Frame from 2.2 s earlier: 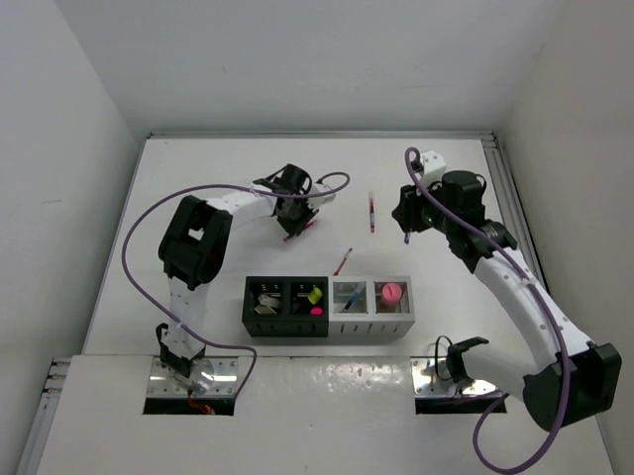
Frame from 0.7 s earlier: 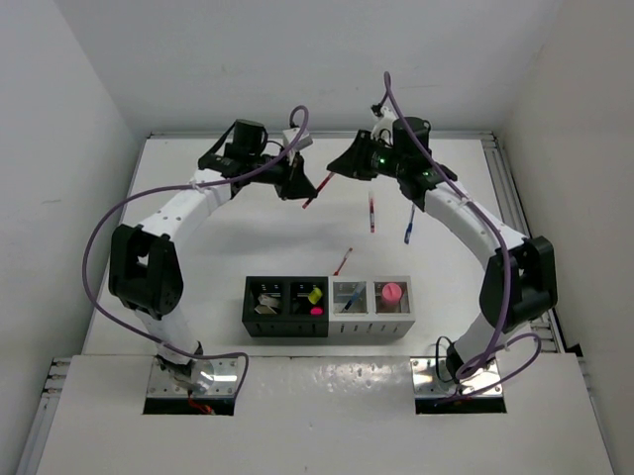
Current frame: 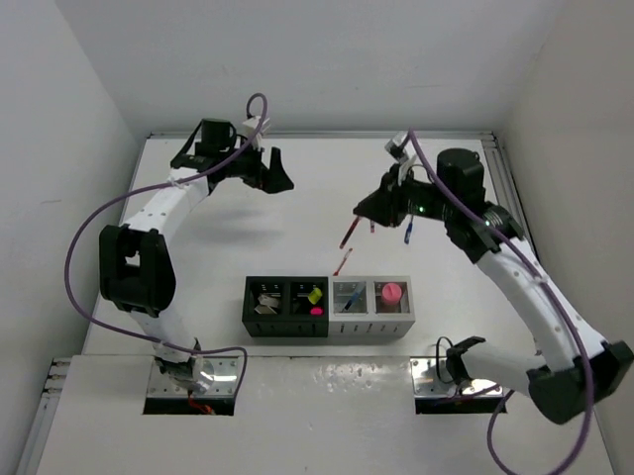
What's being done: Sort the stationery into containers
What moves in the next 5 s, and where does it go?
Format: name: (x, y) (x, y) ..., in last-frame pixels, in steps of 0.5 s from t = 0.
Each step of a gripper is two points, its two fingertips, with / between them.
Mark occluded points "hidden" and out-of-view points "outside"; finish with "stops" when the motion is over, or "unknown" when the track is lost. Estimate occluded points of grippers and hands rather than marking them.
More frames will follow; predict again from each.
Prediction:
red pen: (351, 230) (356, 283) (360, 297) stops
red and clear pen: (343, 262) (343, 262) (343, 262) (343, 262) (343, 262) (319, 237) (309, 189) (308, 192) (305, 199) (301, 200) (302, 204)
robot's left gripper: (273, 175)/(294, 185) (285, 184)/(305, 195) (310, 212)/(328, 232) (333, 241)/(347, 262) (338, 250)/(348, 265) (337, 235)/(337, 235) (315, 164)/(315, 164) (311, 177)/(311, 177) (311, 184)/(312, 184) (309, 186)/(310, 185) (311, 190)/(312, 189)
robot's right gripper: (355, 208)/(357, 205) (349, 274)/(350, 270) (351, 276)/(364, 249) (418, 221)/(446, 217) (438, 233)/(460, 237) (437, 233)/(456, 236) (406, 232)/(422, 225) (334, 231)/(343, 198) (303, 231)/(308, 198) (292, 215)/(295, 194) (290, 213)/(290, 210)

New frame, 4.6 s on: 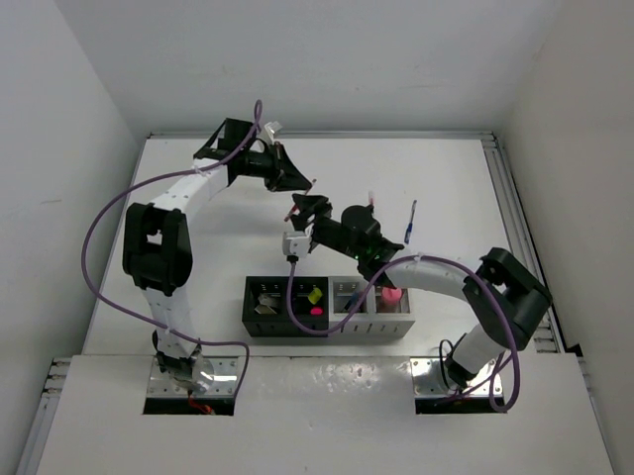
red and clear pen: (300, 200) (302, 205) (331, 193) (338, 231) (345, 270) (345, 290) (343, 294) stops
robot's left gripper: (310, 186)/(310, 185) (311, 193)/(313, 191) (283, 169)/(296, 152) (268, 158)/(281, 146) (250, 155)/(271, 154) (238, 166)/(262, 165) (224, 157)/(254, 157) (209, 171)/(238, 168) (208, 176)/(237, 172) (205, 185)/(233, 179) (209, 186)/(236, 182)
robot's right gripper: (290, 213)/(292, 195) (291, 213)/(291, 212) (313, 193)/(314, 191) (341, 226)/(342, 225) (342, 258)/(343, 257) (341, 266)/(356, 254) (372, 183)/(379, 182) (368, 203)/(383, 203) (371, 207)/(382, 206) (373, 204)/(379, 203) (368, 208)/(369, 208)

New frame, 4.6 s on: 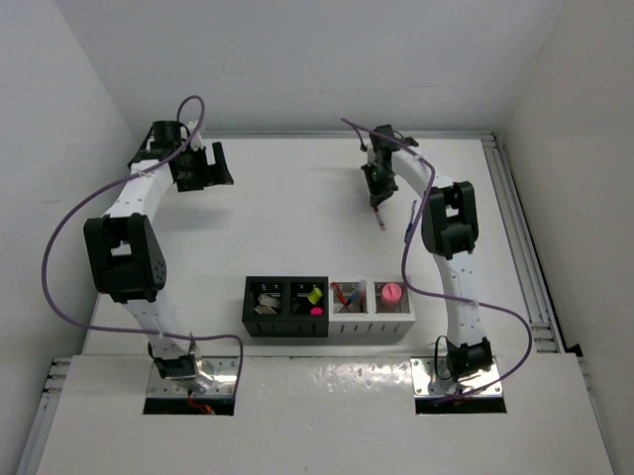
pink pen with clear cap: (376, 211) (366, 222) (356, 234) (349, 252) (348, 278) (346, 295) stops
blue pen: (410, 222) (410, 222) (410, 222) (410, 222) (410, 222) hidden (410, 222) (410, 222) (410, 222) (400, 204) (381, 173)
robot's left gripper: (204, 187)/(232, 181) (210, 184)/(237, 180) (214, 172)/(240, 171) (209, 162)/(237, 165) (203, 173)/(233, 177) (199, 173)/(230, 179) (188, 171)/(222, 180) (173, 172)/(210, 181) (179, 178)/(214, 186) (192, 178)/(224, 196) (236, 165)/(253, 204)
robot's right gripper: (374, 205)/(377, 204) (366, 202)/(366, 202) (359, 192)/(360, 192) (345, 245)/(346, 244) (341, 275)/(347, 268) (372, 229)/(381, 224) (419, 228)/(429, 228) (408, 205)/(420, 207) (409, 212)/(417, 213) (406, 211)/(407, 211) (384, 152)/(384, 152)

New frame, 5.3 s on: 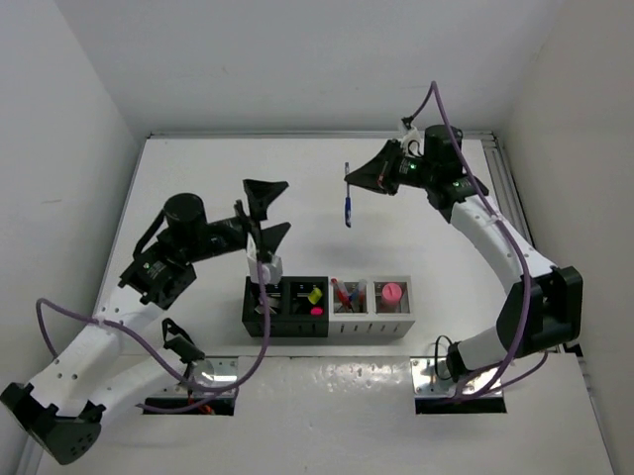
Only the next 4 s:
blue pen: (348, 195) (337, 212) (329, 227) (325, 235) hidden (334, 254) (336, 278) (340, 290) hidden
robot's left gripper: (289, 185)/(291, 223) (335, 231)/(322, 255) (339, 242)/(328, 259) (339, 248)/(337, 251) (344, 204)/(345, 209) (340, 231)/(341, 235) (342, 252)/(343, 256) (344, 272)/(345, 275) (348, 272)/(355, 295)
robot's right gripper: (348, 177)/(348, 178) (335, 198)/(335, 199) (325, 214)/(326, 215) (321, 218)/(323, 219) (408, 168)/(419, 189) (427, 198)/(436, 218) (423, 202)/(433, 221) (419, 209)/(431, 226) (417, 222)/(430, 237)

